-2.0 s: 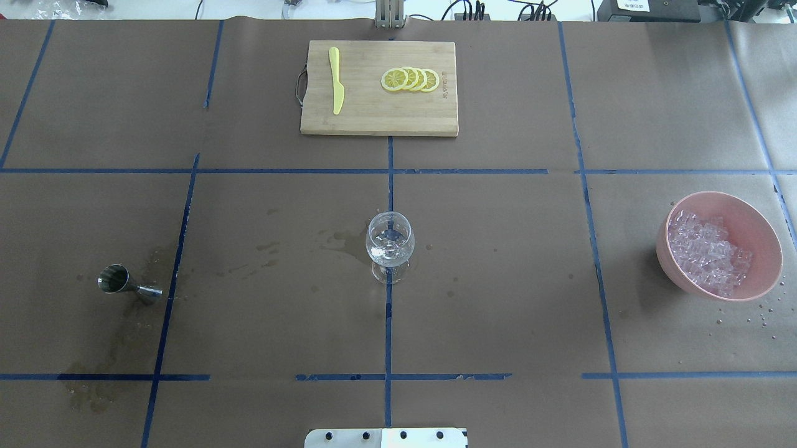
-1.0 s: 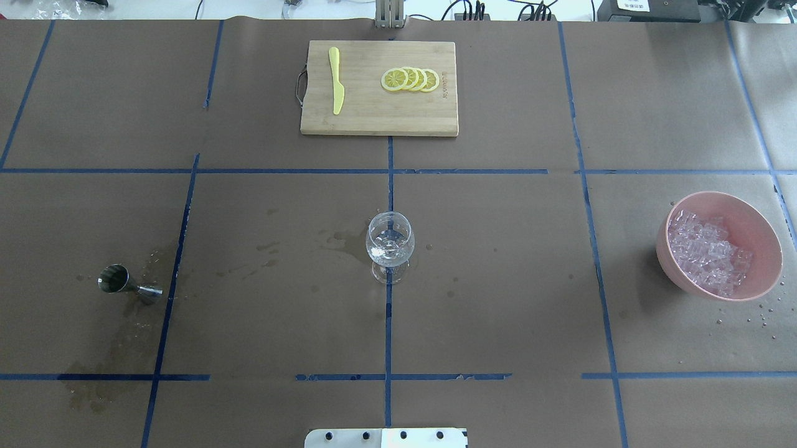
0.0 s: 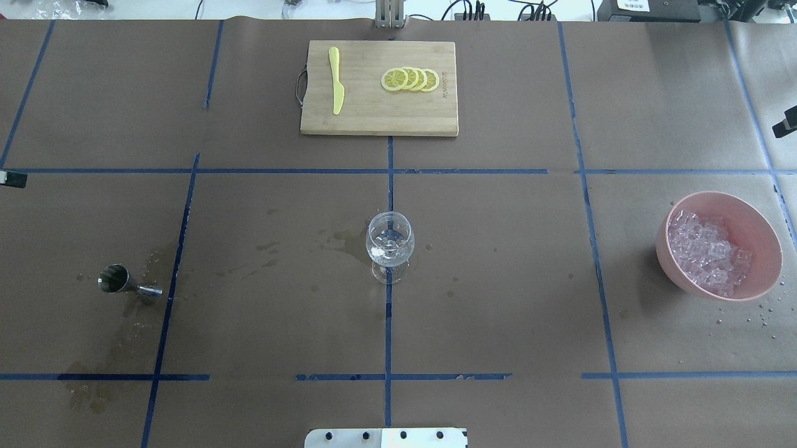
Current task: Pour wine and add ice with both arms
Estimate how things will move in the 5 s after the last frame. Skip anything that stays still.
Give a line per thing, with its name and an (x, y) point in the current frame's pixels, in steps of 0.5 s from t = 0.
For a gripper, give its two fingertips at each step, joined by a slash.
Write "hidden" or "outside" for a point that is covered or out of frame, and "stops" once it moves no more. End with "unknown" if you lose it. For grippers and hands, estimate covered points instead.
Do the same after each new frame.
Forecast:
robot's left gripper: outside/(23, 178) (0, 236)/(39, 244) (33, 295)/(79, 294) (73, 332)/(121, 328) (92, 326)/(137, 324) (86, 299)/(135, 299) (95, 288)/(145, 290) (111, 287)/(158, 289) (129, 284)/(153, 285) (128, 281)/(149, 282) (128, 278)/(146, 279)
robot's right gripper: (776, 133)/outside (768, 139)/outside (762, 142)/outside stops

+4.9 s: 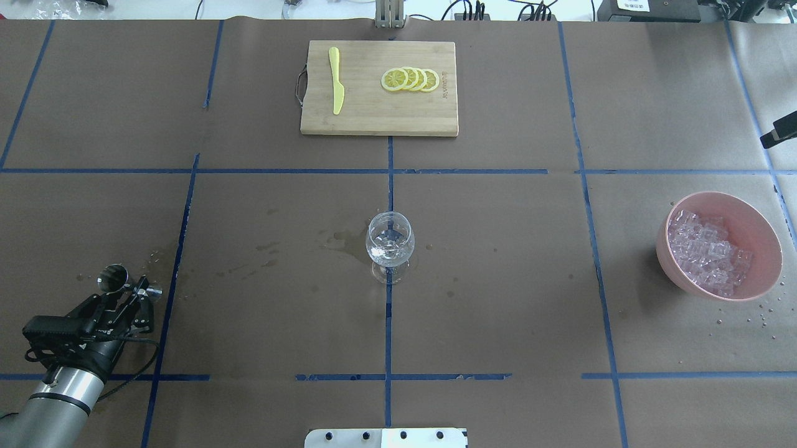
steel jigger: (127, 283) (126, 276) (136, 270) (218, 246) (282, 230) (307, 224) (328, 219) (345, 216) (346, 217) (346, 213) (343, 209)
robot's left gripper: (128, 278)/(146, 279) (133, 275)/(144, 275) (154, 265)/(165, 266) (225, 245)/(237, 247) (290, 226)/(303, 229) (330, 230)/(343, 235) (333, 211)/(345, 217) (339, 216)/(349, 224) (336, 213)/(344, 223) (340, 207)/(346, 218) (341, 200)/(344, 212)

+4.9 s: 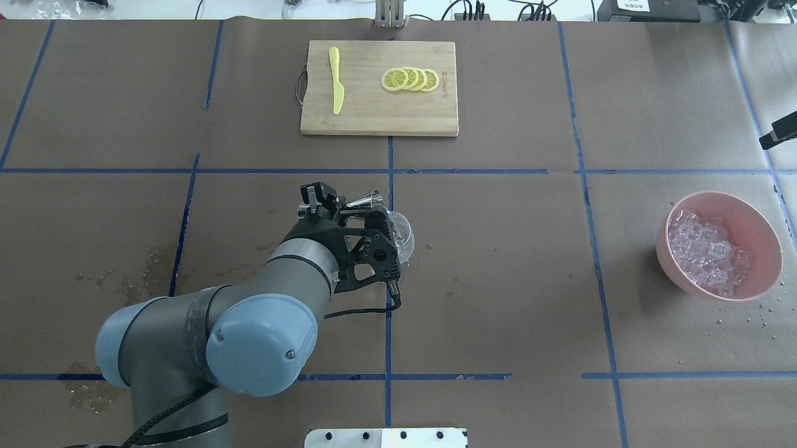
steel jigger: (344, 208) (342, 214) (340, 219) (342, 215) (340, 200) (330, 185) (296, 183) (211, 196) (110, 208) (80, 226) (98, 240)
robot's left gripper: (341, 200)/(344, 212) (337, 202)/(338, 215) (340, 209)/(340, 222) (342, 203)/(340, 216) (338, 192)/(339, 206) (319, 181)/(325, 193) (285, 187)/(294, 197) (221, 201)/(231, 210) (123, 205)/(134, 209) (76, 224)/(86, 226) (120, 236)/(130, 238)
robot's right gripper: (763, 145)/outside (763, 145)/outside (763, 145)/outside (763, 145)/outside (761, 144)/outside (726, 143)/(768, 141) (698, 137)/(740, 140) (689, 139)/(731, 144) (687, 161)/(730, 167) (694, 173)/(737, 179) (694, 174)/(738, 181)

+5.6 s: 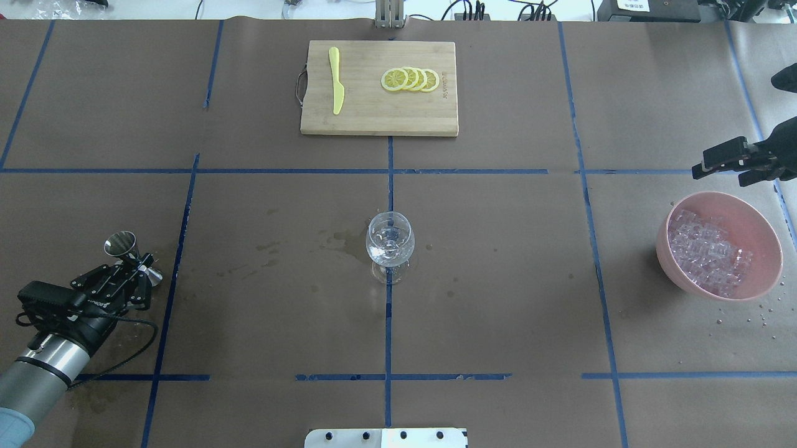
steel jigger: (131, 255) (132, 262) (131, 269) stops
robot's left gripper: (141, 253)/(151, 255) (143, 259)/(154, 262) (130, 259)/(163, 267) (120, 263)/(164, 276) (87, 284)/(129, 308) (38, 280)/(74, 314) (4, 271)/(36, 302) outside/(28, 262) outside/(30, 256) outside/(28, 252) outside/(13, 240)
robot's right gripper: (694, 174)/(737, 181) (694, 174)/(737, 181) (693, 174)/(736, 180) (694, 174)/(737, 181) (693, 174)/(737, 181) (692, 176)/(736, 182) (687, 200)/(732, 208) (688, 232)/(735, 242) (692, 242)/(735, 251) (708, 249)/(721, 252) (711, 245)/(725, 248)

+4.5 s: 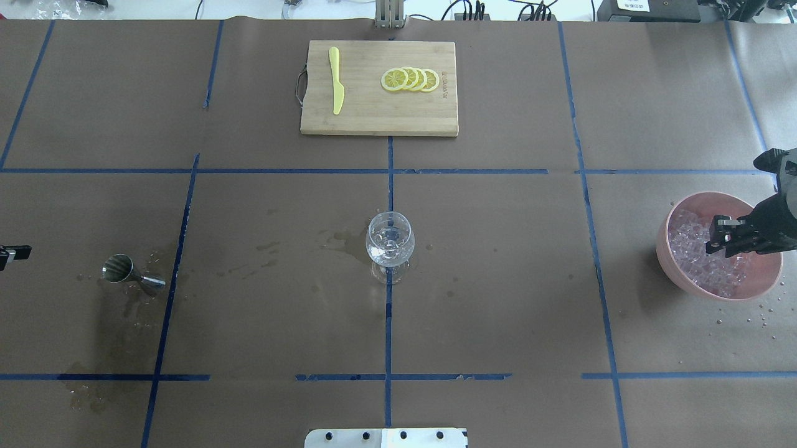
clear ice cube: (717, 253) (720, 249) (716, 226) (638, 168) (550, 189) (462, 210) (398, 227) (395, 232) (392, 238) stops
robot's left gripper: outside/(28, 252) outside/(13, 240) outside/(14, 200) outside outside outside outside outside outside outside outside
robot's right gripper: (708, 249)/(721, 252) (711, 245)/(725, 248) (706, 194)/(720, 198) (631, 161)/(644, 167) (546, 167)/(559, 175) (438, 200)/(453, 208) (388, 220)/(403, 228) (378, 218)/(406, 233) (392, 195)/(444, 224) (497, 170)/(550, 195) (611, 154)/(665, 167)

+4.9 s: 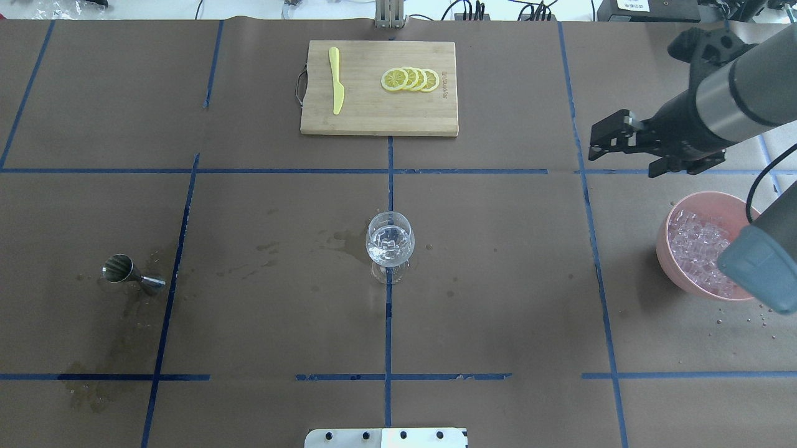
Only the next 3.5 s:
robot's right gripper: (589, 156)/(643, 172) (686, 156)/(741, 160) (726, 171)/(776, 168) (764, 178)/outside (794, 183)/outside outside outside outside

